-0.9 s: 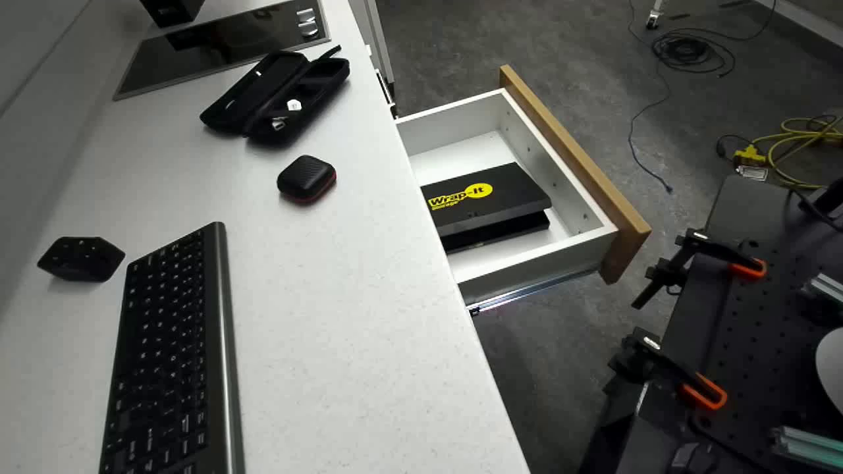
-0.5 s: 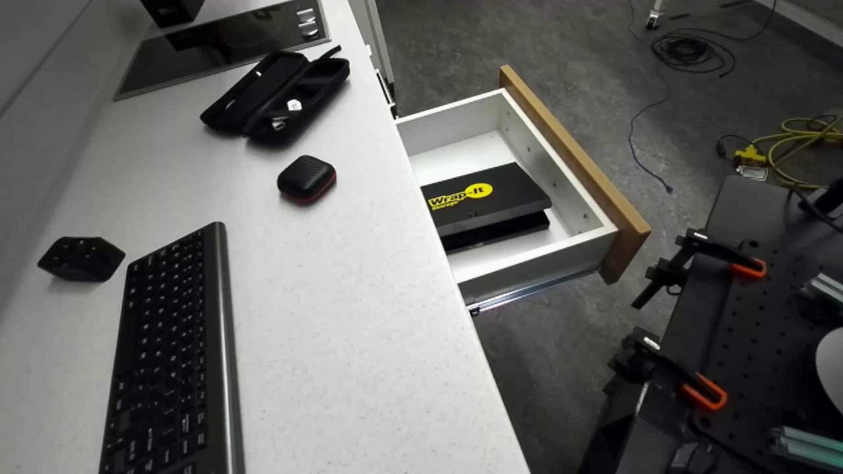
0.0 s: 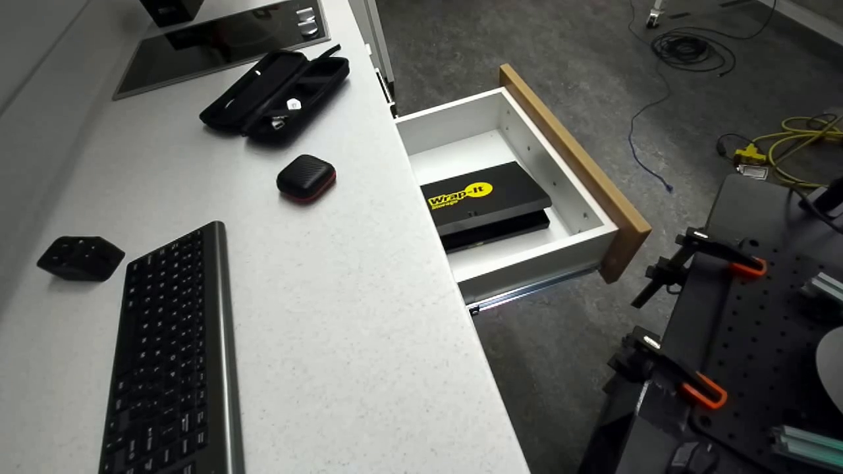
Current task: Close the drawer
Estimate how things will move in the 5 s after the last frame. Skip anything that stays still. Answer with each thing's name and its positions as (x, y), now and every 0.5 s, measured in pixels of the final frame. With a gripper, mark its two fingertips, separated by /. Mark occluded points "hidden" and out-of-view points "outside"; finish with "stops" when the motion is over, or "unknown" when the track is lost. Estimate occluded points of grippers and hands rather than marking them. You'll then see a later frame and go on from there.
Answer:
white drawer with wooden front: (508, 192) (508, 192) (508, 192) (508, 192) (508, 192) (508, 192) (508, 192) (490, 198) (445, 211) (417, 220) (410, 222)
black Wrap-It box: (482, 207) (482, 207) (482, 207) (482, 207) (482, 207) (482, 207) (482, 207) (464, 212) (421, 224) (395, 232) (389, 234)
black robot gripper: outside (683, 21)/(688, 22) (670, 51)/(676, 54) (643, 75)/(648, 77) (615, 98)/(621, 101) (596, 114)/(601, 117) (572, 124)/(577, 128) (535, 139)/(540, 143) (496, 154)/(501, 158) (471, 163)/(477, 167) (466, 165)/(471, 169)

